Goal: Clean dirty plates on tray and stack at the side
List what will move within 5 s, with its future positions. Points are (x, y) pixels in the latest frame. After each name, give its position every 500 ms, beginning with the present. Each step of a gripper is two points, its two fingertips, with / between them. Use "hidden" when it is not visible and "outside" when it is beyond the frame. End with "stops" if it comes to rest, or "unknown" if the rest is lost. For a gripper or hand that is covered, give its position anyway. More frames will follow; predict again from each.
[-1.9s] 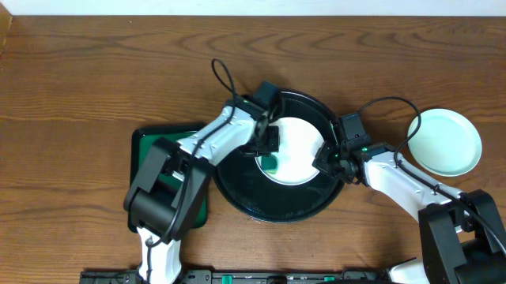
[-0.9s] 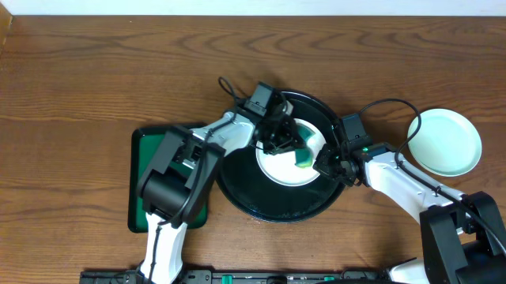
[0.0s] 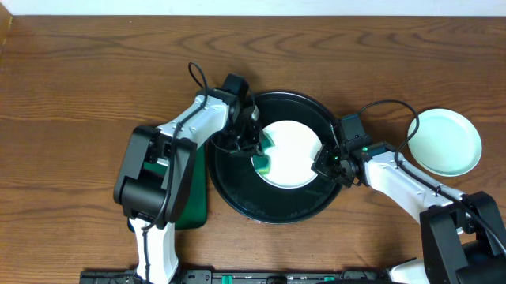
white plate: (287, 155) (289, 155) (289, 156) (289, 156) (290, 156) (290, 156) (289, 156) (289, 156) (289, 156) (293, 159) (285, 170)
green sponge: (263, 153) (281, 159) (272, 156) (269, 153) (282, 150) (295, 158) (284, 165) (271, 154) (252, 148) (203, 138) (188, 150)
round black tray: (276, 157) (277, 158) (279, 158) (281, 158) (281, 158) (281, 158) (282, 158) (283, 158) (282, 158) (284, 162) (285, 163)
robot's left gripper: (259, 155)/(261, 155) (288, 160)/(289, 160) (274, 155)/(276, 155) (264, 146)/(266, 146) (286, 142)/(288, 143) (310, 158)/(311, 159) (288, 170)/(290, 171) (262, 145)/(264, 146) (248, 135)/(250, 136) (197, 122)/(200, 122) (184, 149)/(186, 148)

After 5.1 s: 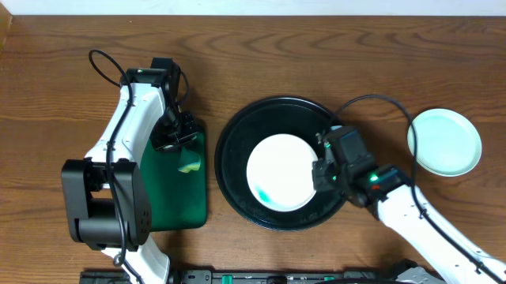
white plate: (283, 173) (294, 181) (294, 181) (292, 180) (284, 175) (287, 169) (309, 156) (326, 135) (340, 129) (340, 135) (349, 131)
robot's right gripper: (318, 168)/(318, 168) (329, 142)/(329, 142) (313, 162)/(349, 168) (309, 182)/(334, 191) (315, 182)/(316, 182) (323, 172)/(323, 172) (346, 149)/(346, 149) (355, 120)/(355, 120) (359, 115)/(359, 115) (351, 114)/(351, 114) (351, 110)/(351, 110)

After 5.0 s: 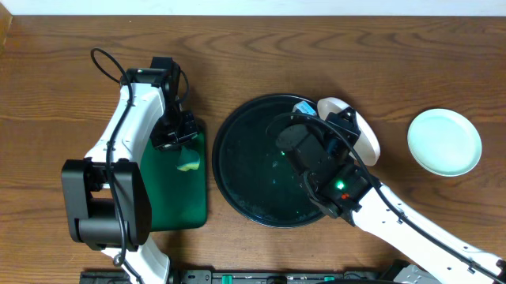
white plate: (349, 131) (345, 131) (346, 123) (337, 115) (327, 108) (307, 142) (308, 133) (398, 134) (425, 136) (436, 138) (444, 140)
robot's right gripper: (351, 110)/(351, 110) (332, 133)/(332, 133) (373, 113)/(373, 113) (379, 98)/(379, 98) (341, 102)/(341, 102) (325, 134)/(325, 134) (351, 140)/(351, 140) (433, 152)/(433, 152) (475, 175)/(475, 175) (465, 172)/(465, 173) (450, 147)/(470, 182)

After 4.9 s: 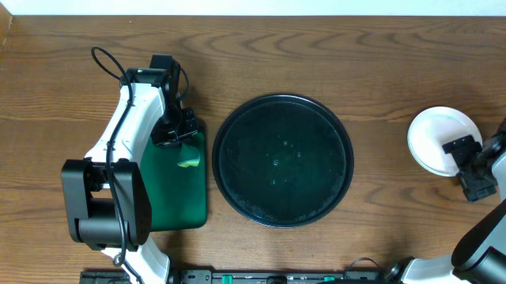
green sponge: (187, 149) (176, 160) (172, 167) stops
robot's left gripper: (185, 143)/(188, 143) (169, 150)/(171, 149) (165, 169)/(178, 164) (148, 140)/(174, 131) (102, 148)/(141, 142) (90, 247)/(135, 242) (98, 263)/(146, 257) stops
robot's right gripper: (449, 154)/(466, 189) (438, 112)/(471, 143) (393, 110)/(434, 130) (370, 117)/(409, 113) (378, 148)/(432, 128) (394, 187)/(453, 164) (394, 187)/(452, 166) (392, 194)/(449, 173) (391, 197)/(447, 184) (391, 182)/(445, 174) (406, 180)/(457, 179)

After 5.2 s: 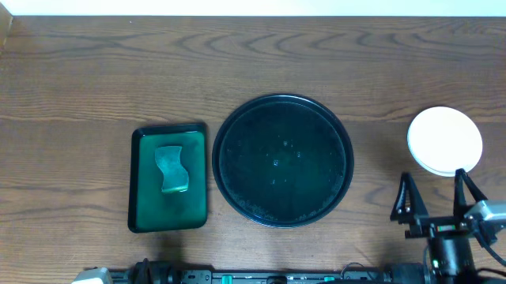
robot's left gripper: (98, 264)/(146, 257) (98, 264)/(146, 257) (98, 264)/(146, 257) (98, 264)/(146, 257) (98, 264)/(146, 257) (98, 264)/(146, 257) (98, 264)/(146, 257) (79, 242)/(131, 235) (96, 156)/(146, 158) (138, 152)/(177, 157) (151, 157)/(186, 160)
robot's right gripper: (406, 172)/(457, 170) (396, 157)/(443, 153) (388, 155)/(433, 149) (371, 159)/(408, 161) stops

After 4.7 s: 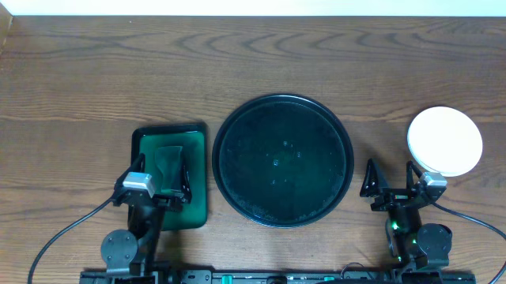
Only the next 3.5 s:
robot's left gripper: (144, 154)/(182, 158) (153, 159)/(187, 162) stops

